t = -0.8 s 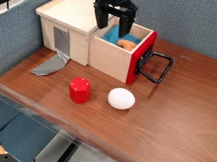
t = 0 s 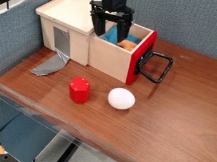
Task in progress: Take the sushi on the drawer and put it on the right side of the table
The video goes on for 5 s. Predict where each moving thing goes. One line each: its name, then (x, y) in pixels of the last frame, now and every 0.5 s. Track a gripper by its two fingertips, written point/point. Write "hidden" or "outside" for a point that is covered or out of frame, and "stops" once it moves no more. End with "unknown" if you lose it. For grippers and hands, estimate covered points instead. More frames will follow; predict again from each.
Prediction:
orange toy croissant: (128, 47) (128, 47) (128, 47) (128, 47) (128, 47) (128, 47) (128, 47) (127, 48) (126, 48) (125, 49) (132, 38)
black robot gripper: (100, 35)/(120, 42) (107, 40)/(131, 43) (114, 40)/(140, 39) (122, 34)/(148, 29) (120, 33)/(145, 28) (116, 34)/(140, 30) (117, 40)/(140, 37) (116, 47)/(138, 44) (115, 52)/(136, 49) (118, 52)/(134, 49) (124, 40)/(142, 39)

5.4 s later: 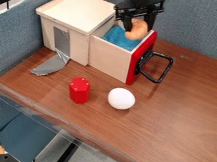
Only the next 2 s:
orange toy croissant: (137, 30) (155, 48) (155, 79) (155, 108) (157, 125)
black robot gripper: (129, 31)/(149, 31) (146, 49)/(169, 53) (145, 79)/(170, 86) (145, 107)/(171, 115) (148, 124)/(173, 133)

